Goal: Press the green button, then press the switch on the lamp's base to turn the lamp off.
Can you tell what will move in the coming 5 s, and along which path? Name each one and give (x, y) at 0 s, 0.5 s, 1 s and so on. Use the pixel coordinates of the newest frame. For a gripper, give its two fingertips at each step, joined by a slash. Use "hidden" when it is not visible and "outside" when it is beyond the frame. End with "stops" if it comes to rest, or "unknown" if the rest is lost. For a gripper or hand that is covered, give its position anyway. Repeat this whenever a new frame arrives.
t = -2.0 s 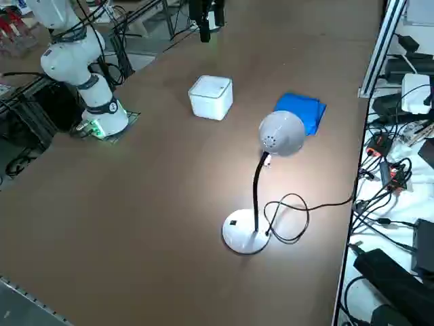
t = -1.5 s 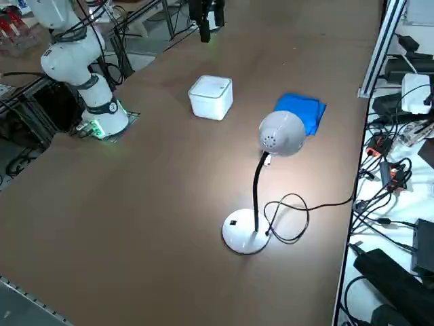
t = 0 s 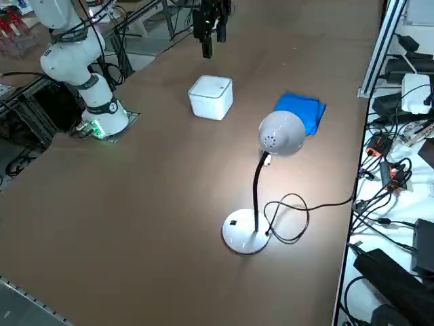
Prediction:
gripper: (208, 58)/(223, 43) (216, 60)/(219, 57) (229, 75)/(230, 74) (261, 121)/(261, 121) (272, 141)/(272, 141) (267, 145)/(267, 145) stops

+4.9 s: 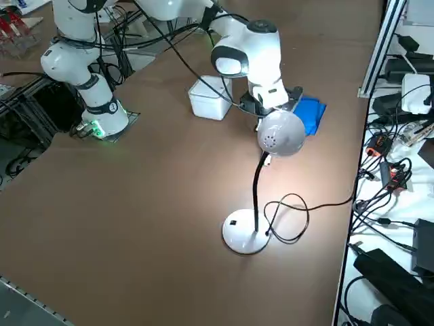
gripper: (269, 144)/(270, 143) (269, 145)/(270, 144) (268, 146)/(268, 145) (269, 145)/(269, 145) (271, 138)/(271, 138) (247, 125)/(247, 125) (215, 144)/(215, 143) (200, 190)/(201, 190) (217, 210)/(217, 209) (226, 214)/(226, 214) (230, 213)/(231, 212)

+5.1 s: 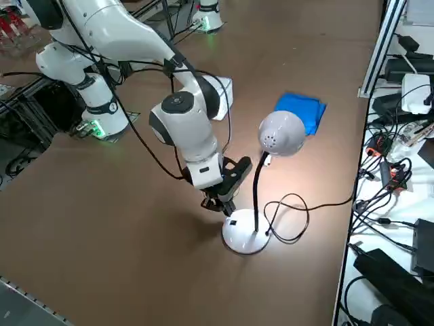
gripper: (230, 214)/(231, 213) (232, 218)/(232, 218) (232, 218)/(232, 218) (232, 219)/(232, 218) (232, 220)/(232, 220) (231, 221)/(231, 221) (231, 214)/(231, 214) (211, 173)/(214, 169) (187, 132)/(201, 112) (205, 84)/(222, 66) (226, 41)/(240, 26)

